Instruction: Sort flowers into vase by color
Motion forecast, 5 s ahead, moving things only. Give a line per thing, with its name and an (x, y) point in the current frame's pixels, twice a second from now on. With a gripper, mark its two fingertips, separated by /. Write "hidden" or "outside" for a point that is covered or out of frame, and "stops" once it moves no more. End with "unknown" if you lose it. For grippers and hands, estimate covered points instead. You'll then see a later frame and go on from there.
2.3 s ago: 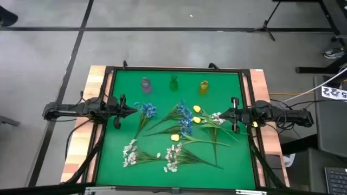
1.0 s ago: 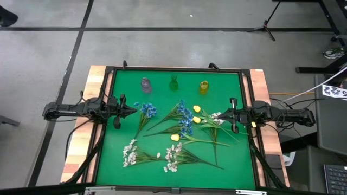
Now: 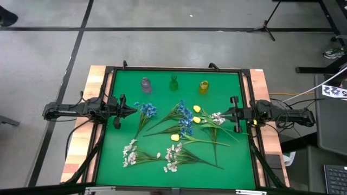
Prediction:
yellow tulip: (210, 119) (210, 119) (210, 119) (210, 119) (210, 119) (210, 119) (210, 119) (210, 119) (209, 116) (201, 106) (198, 86)
robot's right gripper: (220, 117)/(220, 116) (222, 116)/(222, 115) (226, 114)/(226, 111) (222, 123)/(221, 117) (206, 118)/(206, 113) (202, 113)/(202, 109) (201, 113)/(202, 109) (202, 115)/(202, 110) (202, 112)/(202, 111) (191, 103)/(191, 103) (188, 78)/(188, 78)

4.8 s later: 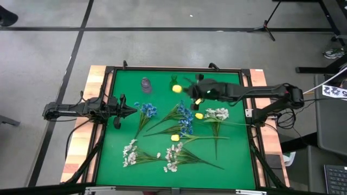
yellow tulip: (192, 95) (206, 76) (216, 66) (215, 65) (213, 63) (211, 63) (209, 65) (207, 66) (204, 66) (202, 66) (199, 66)
robot's right gripper: (183, 90)/(183, 90) (204, 67)/(204, 66) (216, 60)/(216, 60) (215, 56)/(215, 56) (213, 56)/(213, 55) (211, 55)/(212, 55) (207, 58)/(207, 58) (208, 60)/(209, 60) (206, 62)/(210, 59) (204, 65)/(208, 61) (204, 68)/(208, 62)

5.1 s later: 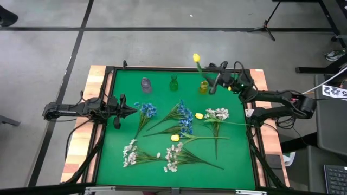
robot's right gripper: (201, 74)/(204, 68) (189, 107)/(189, 99) (188, 116)/(188, 108) (190, 122)/(189, 114) (185, 125)/(185, 117) (188, 142)/(185, 134) (204, 162)/(201, 154) (204, 163)/(202, 156) (202, 164)/(201, 157) (199, 165)/(198, 158) (199, 157)/(199, 157)

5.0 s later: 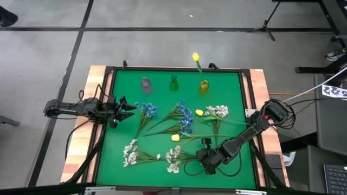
white flower bunch: (185, 159) (175, 143) (164, 126) (155, 108) (156, 81) (142, 73) (137, 68) (140, 64) (140, 64) (135, 67) (135, 68)
robot's right gripper: (199, 157)/(199, 157) (194, 153)/(194, 153) (195, 128)/(195, 128) (170, 97)/(170, 97) (159, 78)/(159, 78) (143, 72)/(143, 71) (140, 69)/(140, 68) stops

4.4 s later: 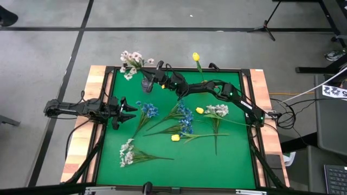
white flower bunch: (136, 67) (135, 68) (134, 70) (133, 71) stops
robot's right gripper: (140, 68)/(141, 68) (140, 68)/(140, 68) (140, 70)/(141, 68) (139, 74)/(141, 69) (138, 79)/(139, 74) (140, 82)/(141, 77) (152, 89)/(151, 84) (156, 128)/(154, 123) (149, 149)/(148, 143) (150, 158)/(149, 152) (153, 158)/(153, 153)

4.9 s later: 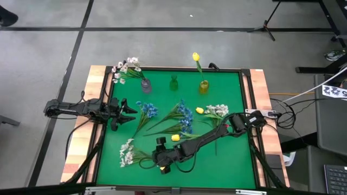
white flower bunch: (137, 155) (137, 155) (137, 156) (137, 156) (136, 153) (142, 136) (152, 119) (139, 109) (125, 99) (132, 104) (141, 81)
robot's right gripper: (153, 158)/(152, 152) (155, 160)/(154, 154) (156, 158)/(155, 152) (156, 158)/(155, 156) (153, 151)/(153, 150) (160, 137)/(160, 137) (178, 120)/(178, 120) (188, 95)/(188, 95) (154, 96)/(154, 96) (168, 86)/(168, 86) (154, 74)/(154, 73)

